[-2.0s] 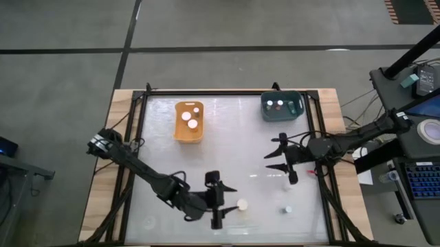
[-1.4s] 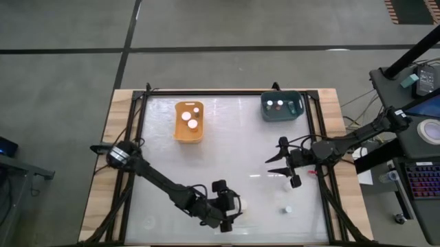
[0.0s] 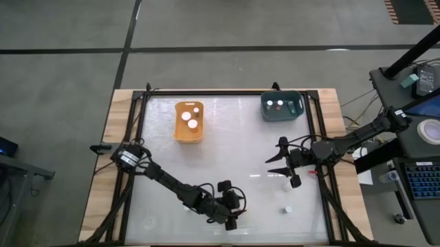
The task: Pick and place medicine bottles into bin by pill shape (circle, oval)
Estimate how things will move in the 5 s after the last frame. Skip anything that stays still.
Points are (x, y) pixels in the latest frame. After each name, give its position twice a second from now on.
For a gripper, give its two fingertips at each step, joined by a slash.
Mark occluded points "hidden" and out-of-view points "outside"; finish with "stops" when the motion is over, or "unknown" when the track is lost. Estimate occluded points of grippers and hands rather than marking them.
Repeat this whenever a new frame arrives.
amber pill bottle with white cap: (241, 206) (232, 196) (212, 168) (192, 138) (183, 126) stops
robot's left gripper: (244, 199)/(246, 209) (235, 188)/(236, 198) (215, 163)/(217, 173) (192, 127)/(196, 135) (181, 119)/(186, 126) (181, 121)/(185, 128) (183, 117)/(187, 123) (184, 119)/(189, 124) (184, 119)/(190, 127) (185, 116)/(191, 123) (196, 112)/(201, 123)
robot's right gripper: (268, 171)/(266, 163) (268, 169)/(266, 161) (267, 164)/(265, 157) (263, 142)/(264, 134) (263, 133)/(265, 125) stops

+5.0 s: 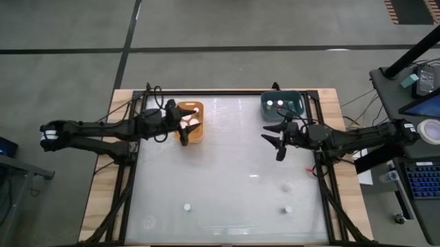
white plastic bottle: (287, 187) (287, 187) hidden hidden hidden hidden hidden hidden hidden (267, 170) (268, 160)
robot's right gripper: (262, 134)/(263, 127) (265, 139)/(266, 133) (271, 163)/(274, 159) (291, 176)/(296, 173) (290, 186)/(300, 181) (285, 190)/(295, 185) (287, 190)/(293, 186) (280, 187)/(285, 183) (265, 178)/(265, 174) (278, 177)/(272, 172) (281, 165)/(274, 158)

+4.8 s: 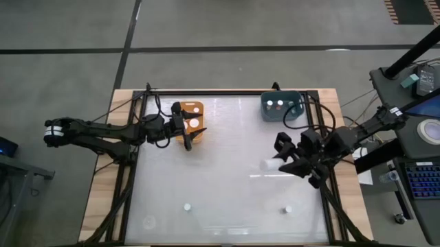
white plastic bottle: (272, 164) (261, 154) (252, 143) (267, 109) (274, 94) (283, 93) (289, 99) (288, 106) stops
robot's left gripper: (203, 116)/(206, 127) (204, 116)/(207, 128) (204, 116)/(207, 128) (202, 120)/(206, 131) (199, 108)/(204, 119) (193, 94)/(200, 105) stops
robot's right gripper: (281, 165)/(274, 158) (280, 164)/(273, 157) (256, 145)/(255, 141) (270, 109)/(274, 106) (272, 92)/(276, 89) (284, 90)/(288, 87) (287, 98)/(292, 96) (285, 106)/(289, 104) stops

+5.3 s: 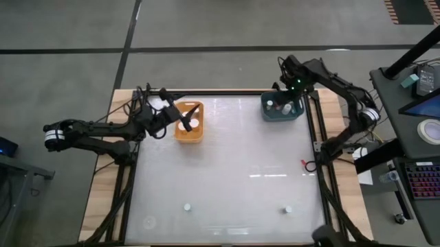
small clear bottle with white cap: (188, 207) (188, 207) (188, 207) (188, 207) (188, 207) (188, 207) (188, 207) (188, 207) (188, 207) (192, 201) (206, 178)
robot's left gripper: (192, 92)/(200, 103) (199, 106)/(204, 118) (203, 134)/(207, 147) (206, 170)/(210, 184) (187, 202)/(189, 216) (174, 206)/(178, 218) (182, 204)/(186, 215) (187, 204)/(191, 214) (189, 205)/(190, 209) (194, 199)/(195, 202) (206, 174)/(207, 178)
robot's right gripper: (283, 101)/(289, 98) (270, 103)/(274, 98) (263, 122)/(265, 116) (260, 130)/(262, 123) (260, 130)/(261, 123) (260, 130)/(261, 123) (260, 130)/(261, 123) (260, 130)/(261, 123) (260, 130)/(261, 123) (259, 131)/(261, 124) (251, 146)/(251, 138)

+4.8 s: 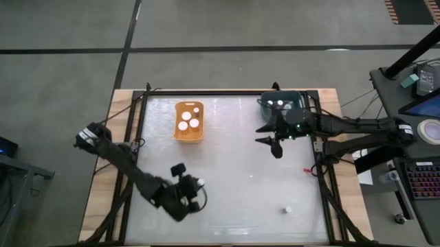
small clear bottle with white cap: (200, 183) (215, 170) (222, 162) (223, 162) (223, 162) (223, 161) (223, 161) (232, 138) (264, 111) (280, 104) (279, 106)
robot's left gripper: (201, 181)/(203, 185) (217, 168)/(218, 172) (224, 160)/(225, 164) (224, 160)/(225, 163) (224, 160)/(225, 164) (224, 160)/(225, 164) (223, 157)/(225, 166) (212, 148)/(215, 160) (206, 143)/(210, 154) (204, 139)/(209, 149) (204, 138)/(208, 148)
robot's right gripper: (256, 139)/(256, 131) (242, 156)/(241, 147) (230, 164)/(229, 155) (222, 166)/(221, 157) (221, 166)/(219, 157) (221, 165)/(220, 159) (221, 164)/(220, 158) (228, 142)/(228, 137) (261, 109)/(265, 106) (276, 103)/(280, 102) (274, 103)/(278, 102)

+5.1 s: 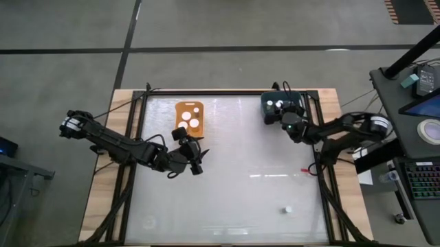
robot's right gripper: (273, 103)/(278, 103) (271, 105)/(276, 104) (270, 105)/(278, 103) (270, 105)/(278, 103) (268, 126)/(272, 121) (269, 168)/(273, 164) (288, 202)/(293, 195) (305, 224)/(304, 213) (302, 219)/(301, 209) (291, 220)/(290, 209) (288, 219)/(287, 211)

